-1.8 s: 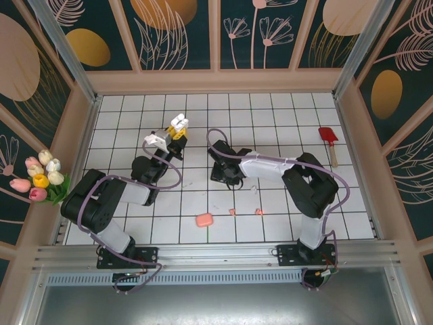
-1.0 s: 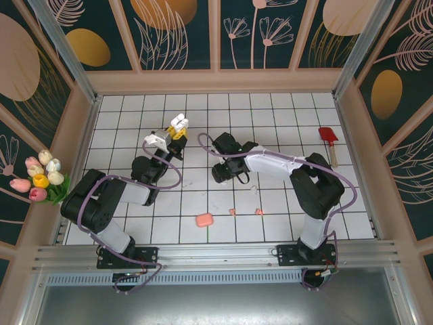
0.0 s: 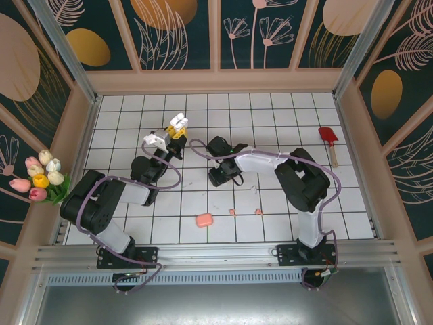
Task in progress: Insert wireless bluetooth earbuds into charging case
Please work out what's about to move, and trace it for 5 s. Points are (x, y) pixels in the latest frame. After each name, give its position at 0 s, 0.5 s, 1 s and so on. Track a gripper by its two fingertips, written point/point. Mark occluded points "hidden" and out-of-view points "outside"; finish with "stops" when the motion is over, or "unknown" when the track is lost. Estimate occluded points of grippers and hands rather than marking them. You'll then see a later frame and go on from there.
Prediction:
white charging case: (179, 123) (179, 123) (179, 123) (179, 123) (179, 123) (179, 123) (179, 123) (180, 123) (184, 124) (192, 126) (197, 124)
robot's left gripper: (178, 124)/(183, 127) (178, 124)/(183, 127) (178, 124)/(183, 127) (178, 124)/(183, 127) (178, 124)/(183, 126) (178, 124)/(183, 126) (179, 124)/(183, 126) (179, 125)/(184, 127) (183, 126)/(188, 128) (192, 128)/(196, 131) (198, 126)/(202, 129)
robot's right gripper: (215, 180)/(223, 175) (215, 181)/(222, 176) (216, 181)/(223, 177) (217, 182)/(223, 177) (218, 183)/(222, 179) (218, 182)/(221, 180) (224, 173)/(226, 172) (231, 172)/(234, 173) (228, 154)/(231, 155) (219, 121)/(222, 123) (209, 113)/(211, 115)

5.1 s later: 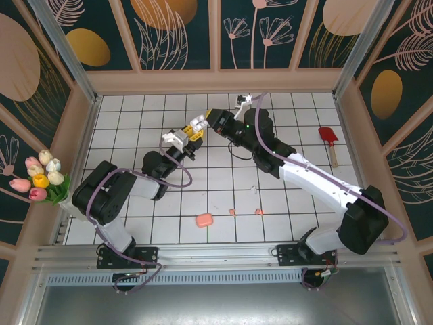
robot's right gripper: (207, 112)/(210, 114) (202, 114)/(204, 115) (197, 117)/(199, 119) (197, 120)/(198, 122) (196, 120)/(198, 122) (195, 119)/(200, 123) (193, 115)/(203, 122) (208, 118)/(220, 126) (228, 130)/(239, 136) (251, 176)/(263, 181) (247, 187)/(259, 188)

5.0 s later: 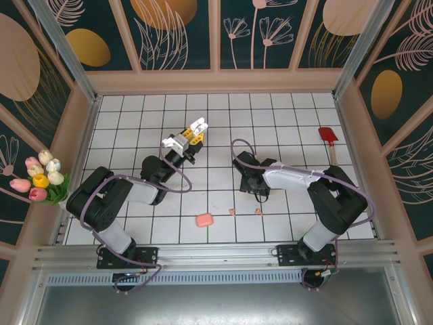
robot's right gripper: (246, 187)/(259, 188) (237, 190)/(249, 191) (242, 181)/(254, 186) (242, 182)/(253, 188) (242, 184)/(253, 190) (245, 185)/(252, 188) (241, 180)/(246, 180) (237, 177)/(247, 177) (238, 179)/(248, 180) (237, 180)/(247, 182) (238, 180)/(245, 181)

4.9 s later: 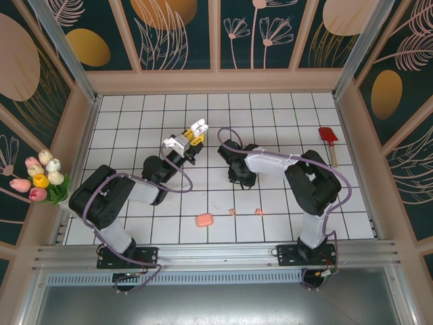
white charging case: (199, 128) (199, 128) (199, 128) (199, 128) (201, 126) (203, 125) (205, 123) (208, 121) stops
white earbud: (197, 127) (197, 127) (197, 127) (197, 127) (199, 125) (201, 123) (204, 121) (207, 118) stops
robot's left gripper: (198, 130)/(202, 133) (198, 130)/(202, 133) (198, 130)/(202, 133) (198, 129)/(202, 133) (198, 129)/(202, 132) (201, 128)/(205, 132) (204, 124)/(208, 128) (207, 122)/(211, 126) stops
robot's right gripper: (237, 180)/(245, 181) (239, 181)/(245, 182) (240, 178)/(246, 177) (243, 175)/(249, 174) (247, 157)/(253, 156) (241, 113)/(248, 112) (226, 104)/(233, 103) (222, 103)/(228, 102) (217, 106)/(223, 104) (216, 107)/(222, 106) (214, 108)/(220, 107)

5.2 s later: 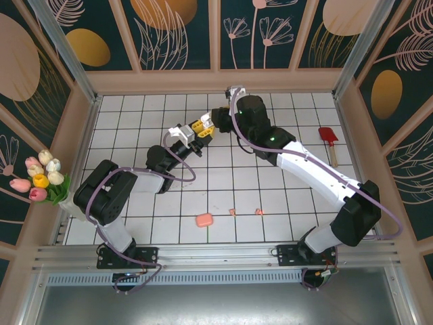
white charging case: (209, 121) (210, 121) (210, 121) (210, 122) (210, 122) (210, 122) (210, 121) (210, 121) (210, 126) (207, 133) (204, 134)
white earbud: (208, 118) (208, 118) (208, 119) (208, 119) (208, 119) (208, 119) (208, 118) (208, 118) (208, 124) (205, 131) (202, 132)
robot's left gripper: (209, 121)/(213, 125) (209, 121)/(213, 126) (210, 122)/(214, 126) (210, 122)/(214, 126) (210, 122)/(214, 126) (210, 122)/(214, 126) (210, 122)/(214, 126) (211, 122)/(214, 126) (211, 123)/(214, 127) (205, 137)/(209, 141) (203, 135)/(207, 139)
robot's right gripper: (214, 110)/(220, 108) (214, 113)/(220, 111) (213, 115)/(219, 112) (213, 116)/(220, 113) (213, 117)/(222, 113) (214, 116)/(225, 112) (214, 116)/(224, 112) (213, 114)/(224, 111) (216, 117)/(225, 115) (238, 138)/(246, 140) (238, 148)/(246, 151)

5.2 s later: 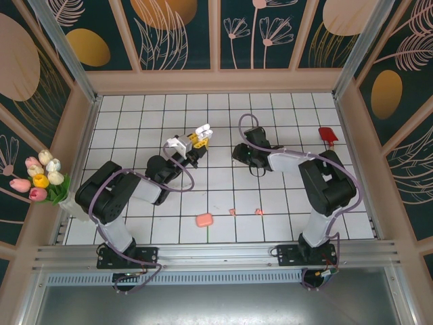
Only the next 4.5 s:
white earbud: (235, 160) hidden hidden hidden hidden hidden (225, 167) hidden hidden hidden
robot's right gripper: (236, 153)/(244, 156) (231, 153)/(240, 155) (221, 160)/(230, 161) (226, 157)/(235, 159) (225, 159)/(234, 162) (212, 158)/(220, 159) (220, 157)/(230, 154) (218, 161)/(227, 155) (218, 163)/(226, 157) (219, 165)/(227, 160)

